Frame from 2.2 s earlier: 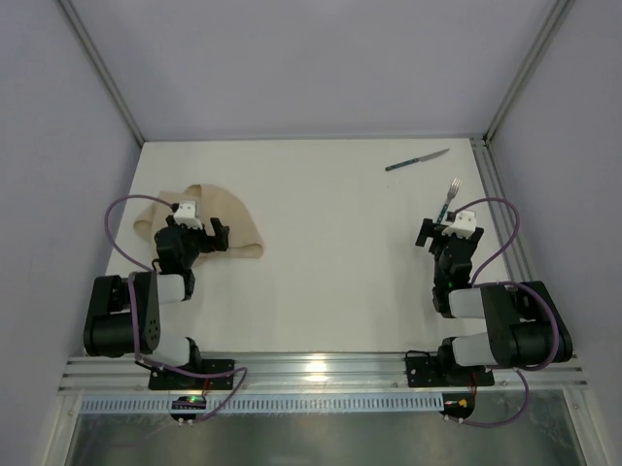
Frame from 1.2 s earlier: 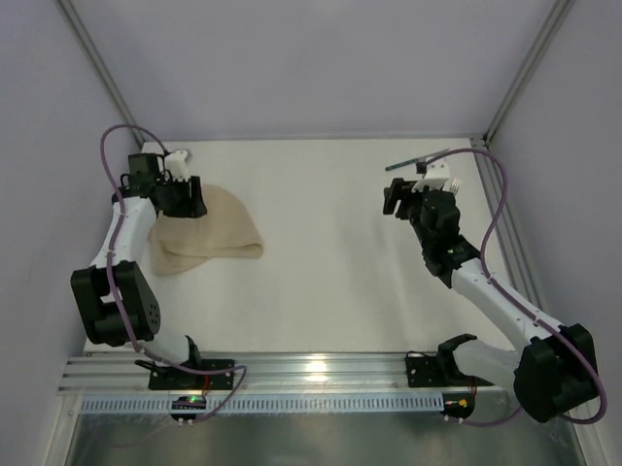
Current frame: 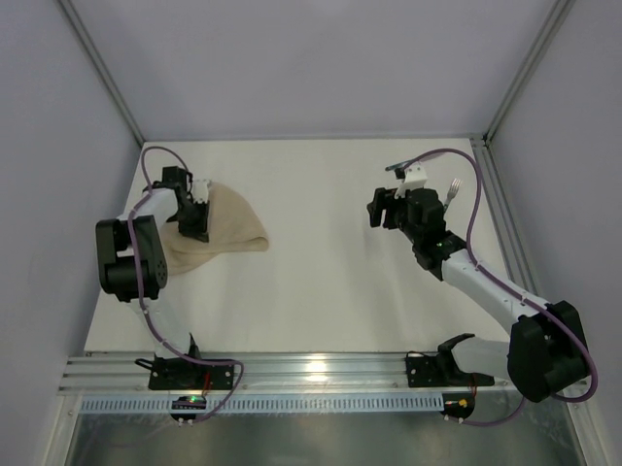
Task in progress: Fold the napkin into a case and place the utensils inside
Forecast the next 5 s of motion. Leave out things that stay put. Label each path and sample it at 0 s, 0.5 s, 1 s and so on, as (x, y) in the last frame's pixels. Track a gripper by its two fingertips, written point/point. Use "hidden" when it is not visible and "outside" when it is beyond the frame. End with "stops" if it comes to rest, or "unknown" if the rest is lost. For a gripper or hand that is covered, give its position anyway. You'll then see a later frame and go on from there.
beige cloth napkin: (204, 227) (207, 229) (225, 235) (227, 236) (227, 235) (243, 222) (264, 211) (276, 216) (285, 222) (291, 184) (296, 159)
robot's left gripper: (208, 240)/(208, 240) (228, 202)/(228, 202) (236, 160)/(236, 160) (233, 163)/(233, 163) (226, 156)/(226, 156) (189, 152)/(189, 152) (165, 141)/(165, 141) (168, 166)/(168, 166) (187, 136)/(187, 136) (185, 108)/(185, 108) (184, 141)/(184, 141)
robot's right gripper: (369, 206)/(392, 202) (348, 211)/(369, 203) (278, 232)/(297, 209) (249, 254)/(264, 229) (255, 265)/(265, 253) (284, 228)/(284, 228) (345, 152)/(345, 152) (378, 169)/(378, 169) (360, 127)/(360, 127) (356, 89)/(356, 89) (386, 114)/(386, 114)

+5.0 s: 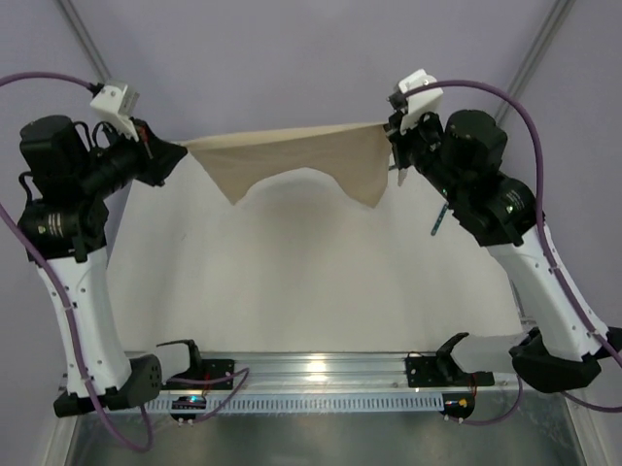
beige cloth napkin: (296, 156) (296, 241) (293, 273) (293, 274) (293, 274) (293, 274) (295, 265) (301, 253) stops
robot's left gripper: (185, 148)/(185, 148) (200, 264)/(200, 264) (189, 294)/(210, 311) (209, 226)/(220, 229) (221, 216)/(234, 220) (227, 218)/(229, 219) (222, 204)/(222, 204) (210, 178)/(210, 178) (216, 177)/(216, 177) (208, 193)/(231, 202) (222, 304)/(230, 328)
robot's right gripper: (386, 123)/(386, 123) (349, 284)/(349, 284) (335, 329)/(356, 306) (378, 202)/(389, 202) (366, 202)/(380, 203) (364, 203)/(368, 203) (372, 199)/(372, 199) (373, 166)/(373, 166) (363, 168)/(366, 168) (369, 195)/(401, 191) (373, 280)/(389, 278)

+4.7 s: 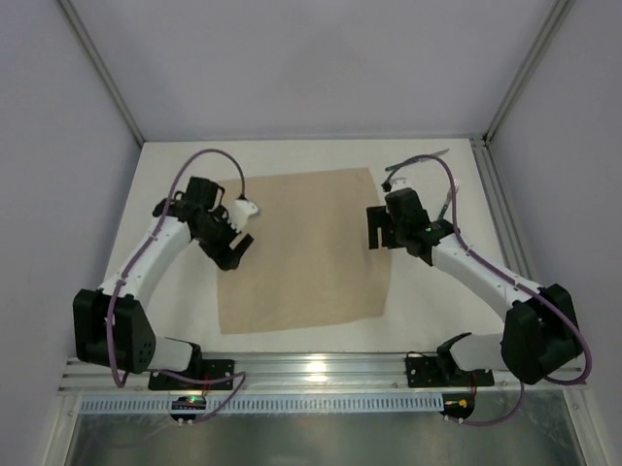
beige cloth napkin: (301, 249) (301, 249) (301, 247) (290, 230) (287, 217) (284, 214) stops
robot's left gripper: (220, 248)/(237, 267) (224, 313)/(228, 340) (222, 310)/(224, 322) (212, 291)/(214, 295) (216, 279)/(222, 300) (211, 287)/(212, 289) (216, 271)/(216, 271) stops
robot's right gripper: (372, 238)/(399, 235) (374, 299)/(390, 298) (379, 310)/(384, 309) (364, 271)/(364, 271) (352, 249)/(352, 249) (349, 243)/(349, 243) (316, 227)/(321, 225) (313, 202)/(327, 193) (327, 241)/(335, 234) (320, 250)/(327, 242) (330, 240)/(330, 240)

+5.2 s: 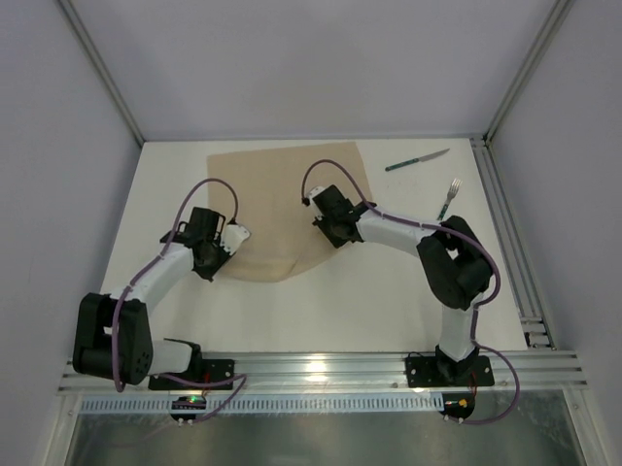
beige cloth napkin: (285, 209) (288, 215) (291, 222) (293, 223) (292, 217) (292, 215) stops
robot's left gripper: (210, 273)/(210, 273) (202, 280)/(202, 280) (188, 273)/(188, 273) (201, 217)/(201, 217) (210, 208)/(210, 208) (215, 198)/(215, 198) (214, 184)/(214, 184) (216, 191)/(216, 191) (217, 190)/(217, 190) (218, 188)/(218, 188) (218, 182)/(218, 182)
robot's right gripper: (338, 238)/(338, 238) (376, 234)/(376, 234) (386, 257)/(386, 257) (379, 215)/(379, 215) (363, 183)/(363, 183) (362, 189)/(362, 189) (358, 181)/(358, 181) (357, 184)/(357, 184) (358, 182)/(358, 182) (363, 180)/(366, 180) (361, 180)/(368, 180)

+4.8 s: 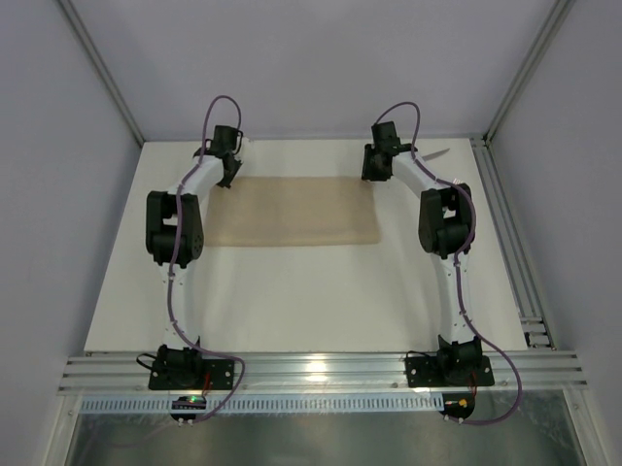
beige cloth napkin: (292, 211) (291, 210) (291, 210) (287, 206) (287, 206) (287, 206) (288, 210) (289, 217) (287, 249) (286, 273) (286, 273)
robot's left gripper: (218, 184)/(218, 184) (218, 182)/(218, 182) (218, 183)/(218, 183) (213, 174)/(213, 174) (204, 177)/(219, 185) (190, 185)/(212, 194) (191, 223)/(210, 226) (205, 233)/(205, 233) (199, 287)/(199, 287) (190, 260)/(198, 263) (201, 239)/(208, 241)
robot's right gripper: (363, 179)/(369, 180) (360, 180)/(368, 181) (367, 181)/(367, 181) (364, 176)/(364, 176) (356, 172)/(371, 174) (368, 190)/(387, 191) (365, 226)/(378, 227) (368, 233)/(368, 233) (375, 283)/(375, 283) (372, 248)/(379, 247) (367, 230)/(373, 230)

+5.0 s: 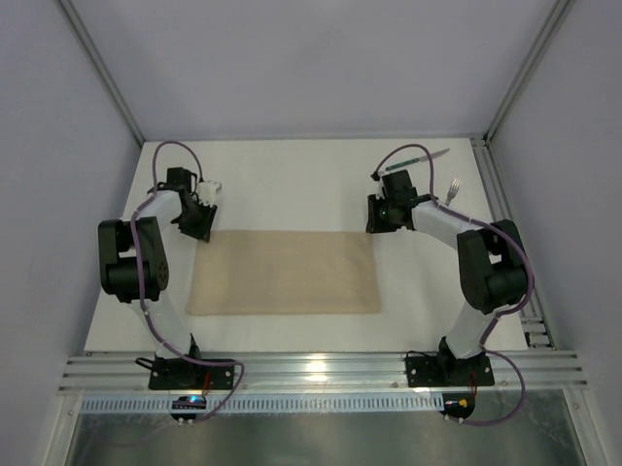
beige cloth napkin: (286, 273) (286, 274) (286, 274) (286, 274) (286, 274) (286, 274) (286, 274) (282, 267) (281, 264) stops
robot's left gripper: (202, 239)/(208, 241) (203, 241)/(208, 243) (202, 241)/(206, 243) (201, 245)/(206, 247) (204, 245)/(204, 245) (204, 241)/(206, 242) (204, 242)/(204, 242) (197, 231)/(197, 231) (198, 225)/(198, 225) (200, 232)/(200, 232) (197, 220)/(197, 220)
robot's right gripper: (368, 230)/(373, 230) (366, 234)/(372, 233) (365, 233)/(366, 233) (365, 233)/(365, 233) (365, 233)/(365, 233) (366, 234)/(366, 234) (366, 233)/(366, 233) (366, 224)/(366, 224) stops

